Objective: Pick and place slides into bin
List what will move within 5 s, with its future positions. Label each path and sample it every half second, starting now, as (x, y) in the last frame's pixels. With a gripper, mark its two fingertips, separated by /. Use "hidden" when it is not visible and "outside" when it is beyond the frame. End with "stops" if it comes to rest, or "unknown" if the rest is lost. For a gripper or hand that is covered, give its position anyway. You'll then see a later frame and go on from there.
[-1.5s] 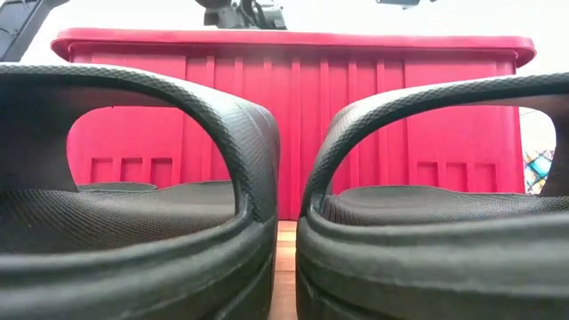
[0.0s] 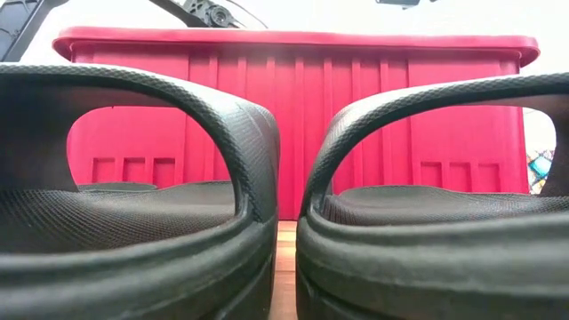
left gripper: (280, 124)/(269, 133) (282, 124)/(271, 133) (283, 124)/(273, 133) (283, 128)/(271, 137) (276, 139)/(260, 151) (273, 119)/(254, 132) (260, 49)/(240, 64) (256, 42)/(236, 56) (251, 32)/(228, 41) (245, 16)/(213, 16) outside
right gripper: outside outside outside outside outside outside (391, 0)/(395, 12) (414, 0)/(418, 5) (431, 0)/(436, 0) outside outside

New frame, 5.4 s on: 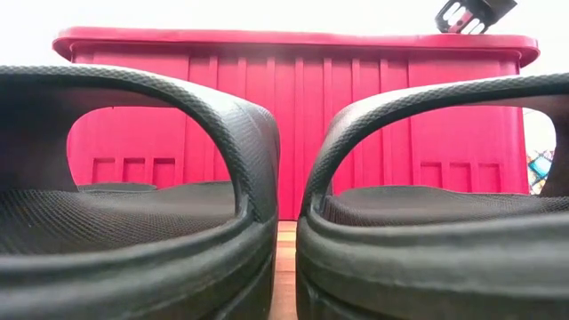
black slide sandal: (432, 206) (432, 206) (432, 206) (432, 206) (432, 206) (434, 206) (439, 202) (441, 197) (441, 195) (440, 190) (449, 161)
left gripper: outside outside (360, 0)/(349, 21) (366, 62)/(357, 117) (364, 70)/(353, 125) (371, 60)/(362, 119) (367, 62)/(362, 110) (379, 77)/(369, 106) (411, 70)/(388, 107) (439, 59)/(411, 101) (468, 30)/(443, 55)

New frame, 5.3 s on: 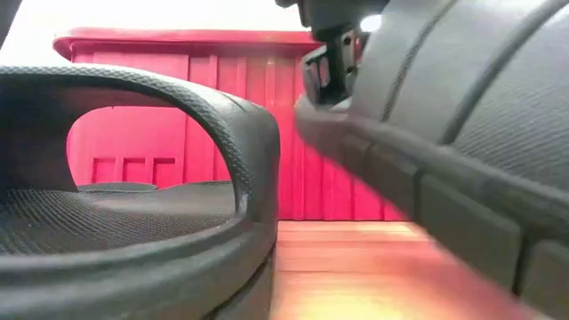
black slide sandal: (466, 129) (422, 22) hidden hidden hidden hidden hidden hidden hidden hidden hidden
left gripper: (493, 0)/(467, 4) outside outside outside outside outside (249, 40)/(240, 49) (255, 60)/(246, 69) (262, 85)/(253, 94) (270, 111)/(261, 119) (271, 129)/(262, 138)

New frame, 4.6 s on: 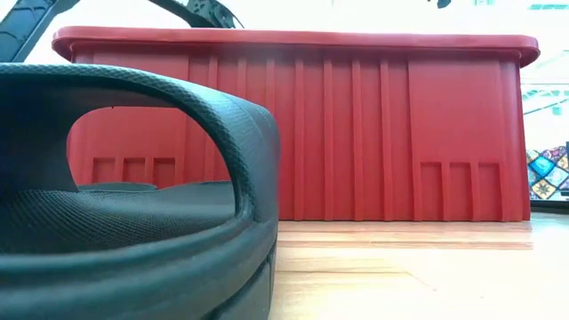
left gripper: (271, 116)/(262, 124) (270, 130)/(261, 139) (267, 133)/(258, 142) (267, 135)/(257, 143) (267, 141)/(254, 149) (267, 147)/(251, 156) (274, 126)/(255, 137) (273, 116)/(253, 127) (268, 124)/(248, 135) (261, 138)/(243, 148) (257, 147)/(239, 156)

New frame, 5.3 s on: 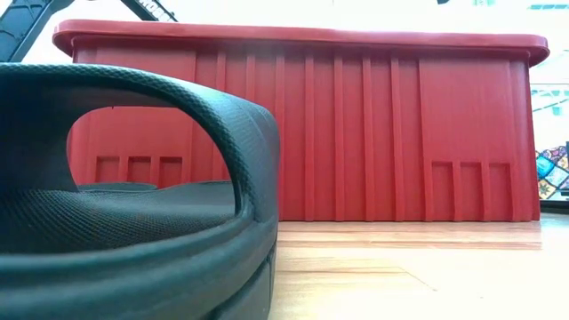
left gripper: (256, 147)/(238, 156) (262, 129)/(244, 139) (257, 137)/(239, 146) (253, 142)/(236, 151) (256, 135)/(238, 145) (256, 135)/(238, 145) (261, 129)/(243, 139) (262, 127)/(244, 138) (263, 126)/(244, 138) (253, 98)/(233, 110) (231, 64)/(211, 78)

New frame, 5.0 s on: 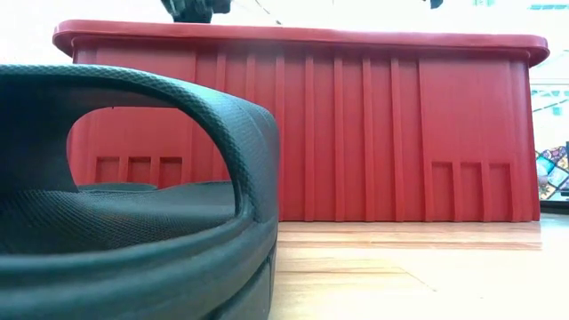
left gripper: (231, 64)/(211, 78) (215, 37)/(194, 52) outside outside outside outside outside outside outside outside outside
right gripper: outside outside outside outside outside (401, 0)/(408, 85) (348, 39)/(347, 103) (295, 78)/(285, 120) (277, 71)/(272, 115) (260, 63)/(259, 110) (247, 57)/(251, 108)

